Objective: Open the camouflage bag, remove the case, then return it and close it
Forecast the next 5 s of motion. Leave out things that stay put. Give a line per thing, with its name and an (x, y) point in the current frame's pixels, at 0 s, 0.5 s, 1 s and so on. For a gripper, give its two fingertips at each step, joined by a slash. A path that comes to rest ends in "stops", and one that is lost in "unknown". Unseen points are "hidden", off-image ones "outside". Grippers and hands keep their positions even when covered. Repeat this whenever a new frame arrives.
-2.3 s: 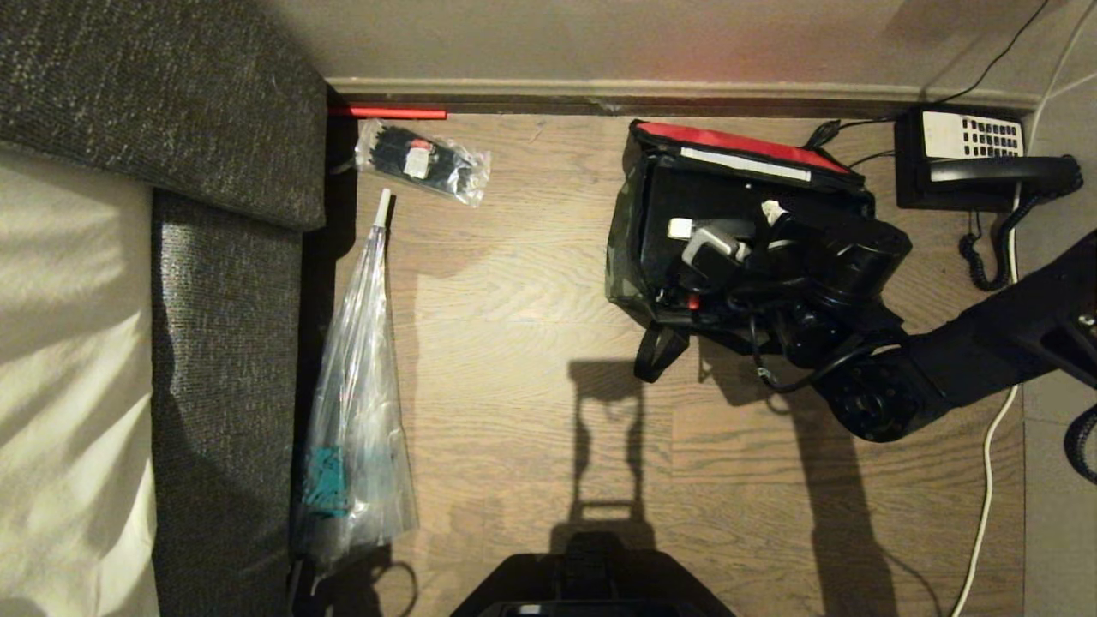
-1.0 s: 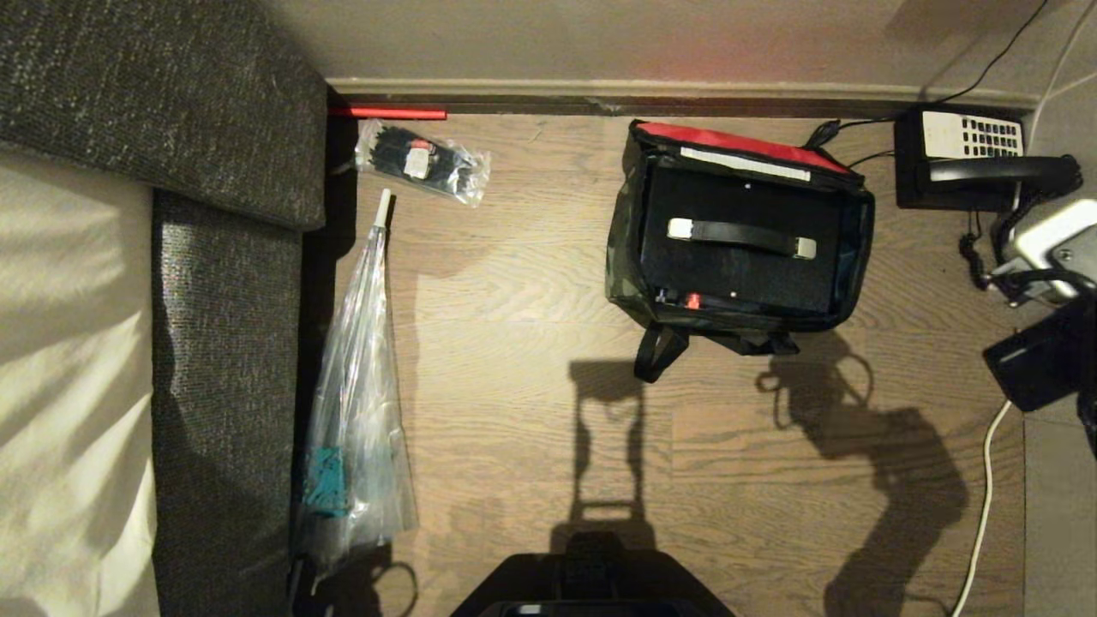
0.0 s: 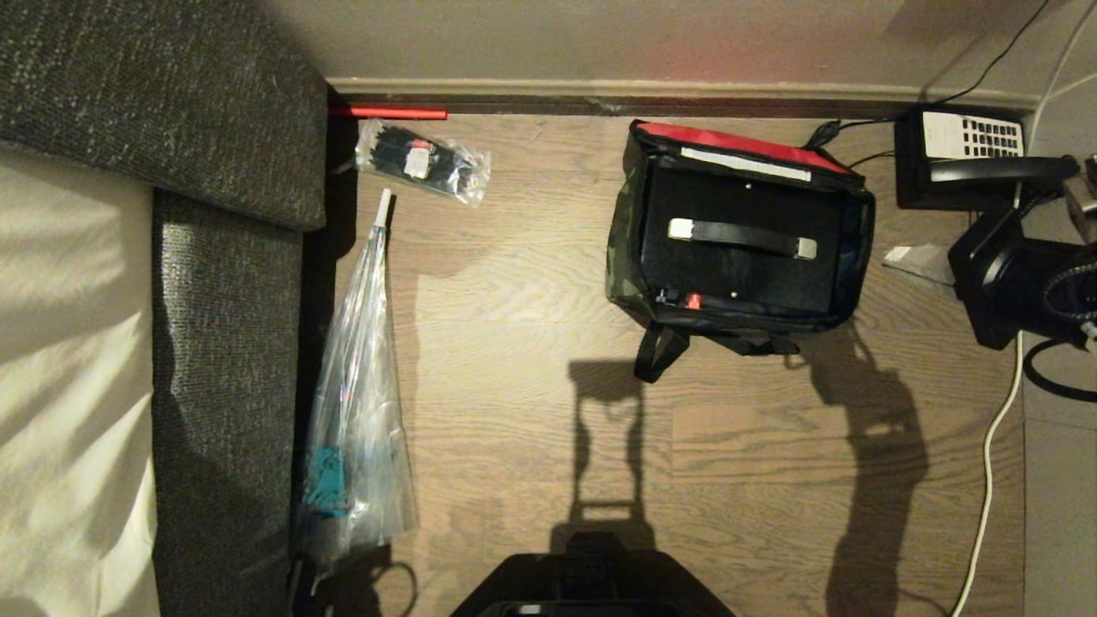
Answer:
camouflage bag with red-lined lid: (739, 236) (739, 236) (739, 236) (717, 239) (715, 248) (717, 271) (720, 293) stops
robot's right gripper: (892, 239)/(893, 240) (892, 247)/(893, 249) (895, 249)/(896, 251) (895, 250)/(895, 251) (894, 252)/(895, 253) (894, 252)/(895, 254) (889, 265)/(889, 266) (882, 258)/(882, 259) (882, 192)/(890, 232) (840, 195)/(836, 251) (818, 191)/(813, 250)

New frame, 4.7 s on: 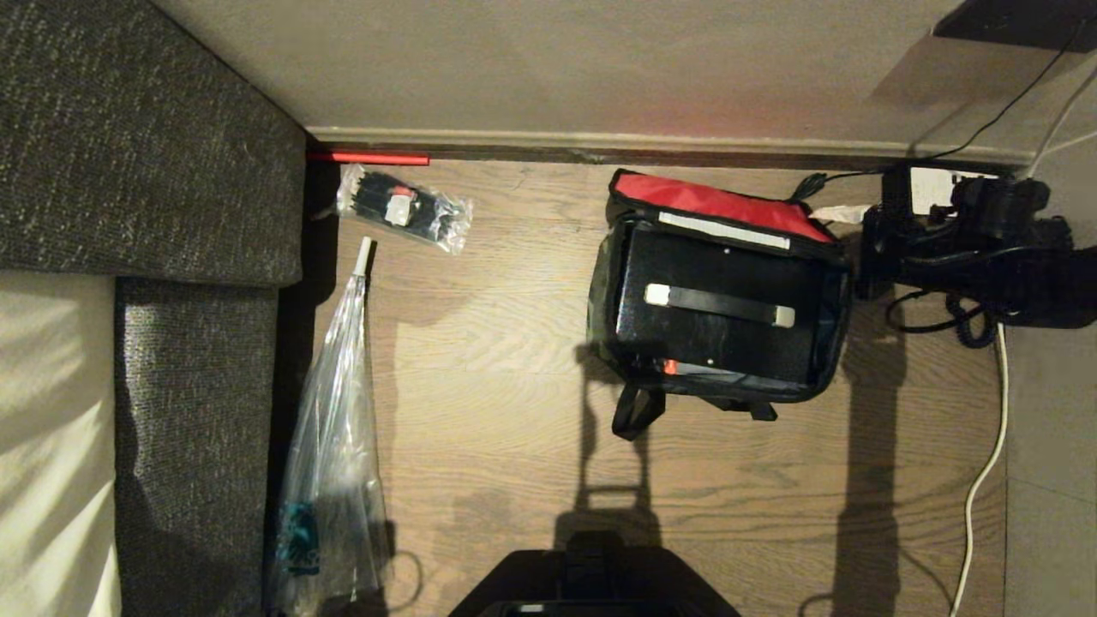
camouflage bag with red-lined lid: (720, 293) (720, 293) (721, 290) (723, 286) (723, 280) (724, 271) (727, 262) (727, 257) (728, 260) (726, 278) (715, 309)
robot's right gripper: (823, 203)/(820, 261) (822, 177)/(814, 238) (831, 190)/(827, 218) (846, 197)/(845, 198) (854, 207)/(854, 208) (856, 237)/(856, 238) (851, 269)/(852, 270) (850, 274)/(850, 274) (849, 287)/(850, 287) (838, 301)/(838, 301) (828, 301)/(847, 297)

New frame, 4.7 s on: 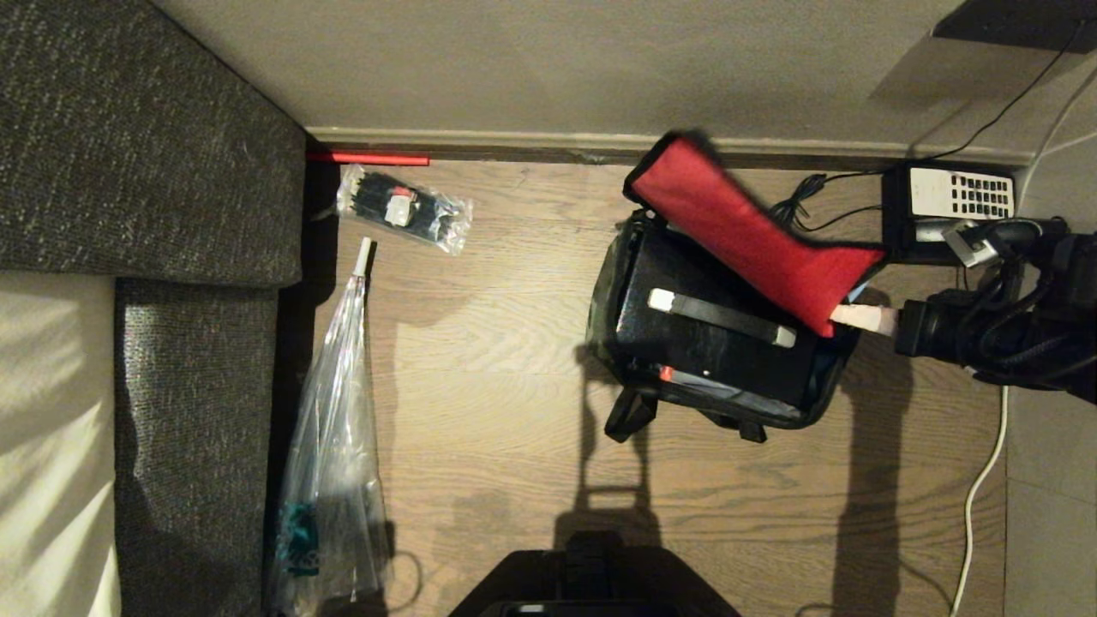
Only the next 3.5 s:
robot's right gripper: (833, 299)/(841, 298) (825, 308)/(852, 299) (891, 346)/(941, 317) (937, 309)/(998, 295) (1053, 360)/(1055, 360) outside outside outside

